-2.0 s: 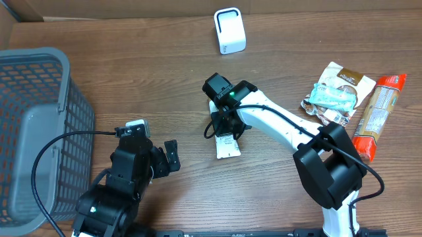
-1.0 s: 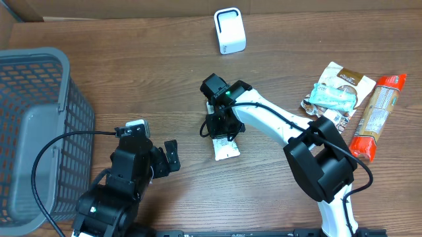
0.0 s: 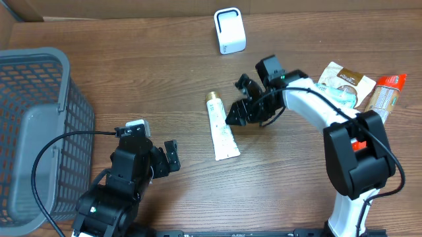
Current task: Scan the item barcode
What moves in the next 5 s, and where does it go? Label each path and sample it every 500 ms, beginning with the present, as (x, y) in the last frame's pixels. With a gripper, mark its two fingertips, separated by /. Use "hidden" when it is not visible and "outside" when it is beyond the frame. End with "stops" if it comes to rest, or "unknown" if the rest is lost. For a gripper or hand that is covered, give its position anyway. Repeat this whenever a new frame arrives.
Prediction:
white tube with gold cap: (222, 127) (222, 127) (224, 120) (228, 112) (231, 104) (231, 93) (231, 83) (230, 89) (243, 76) (240, 47) (238, 18)
robot's right gripper: (225, 124)/(238, 121) (217, 132)/(228, 127) (219, 133)/(221, 133) (222, 130)/(222, 130) (237, 110)/(237, 110) (240, 110)/(240, 110) (243, 88)/(243, 88) (234, 97)/(234, 97) (249, 87)/(249, 87) (243, 38)/(243, 38) (237, 21)/(238, 21)

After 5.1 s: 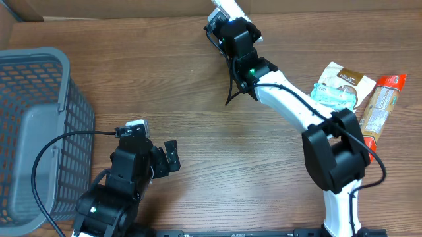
white tube with gold cap: (237, 14) (243, 18) (242, 18) (237, 30) (272, 58) (313, 88) (338, 116) (340, 136) (340, 140) stops
teal packet: (332, 97) (332, 97) (332, 97) (332, 97) (332, 97) (332, 97) (333, 100) (328, 95) (327, 91) stops
robot's right gripper: (239, 19)/(239, 19) (245, 25)/(246, 25) (245, 26)/(245, 26) (240, 42)/(240, 42) (254, 49)/(254, 49) (320, 90)/(320, 90) (342, 110)/(348, 115) (340, 106)/(352, 113) (309, 94)/(328, 95) (313, 138)/(349, 130) (322, 121)/(361, 120)

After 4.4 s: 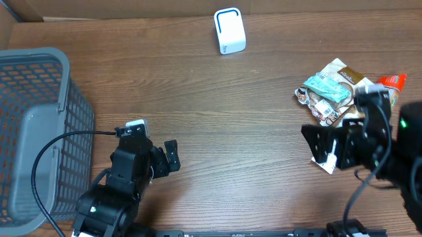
robot's left gripper: (138, 152)/(172, 144) (138, 152)/(172, 144) (138, 152)/(172, 144) (138, 152)/(172, 144) (138, 152)/(172, 144) (138, 152)/(172, 144) (138, 152)/(172, 144) (134, 150)/(169, 141) (112, 118)/(153, 119) (116, 128)/(156, 133) (122, 132)/(159, 138)
robot's right gripper: (310, 128)/(347, 120) (319, 131)/(358, 128) (325, 96)/(365, 93) (316, 126)/(353, 119) (300, 140)/(335, 129) stops

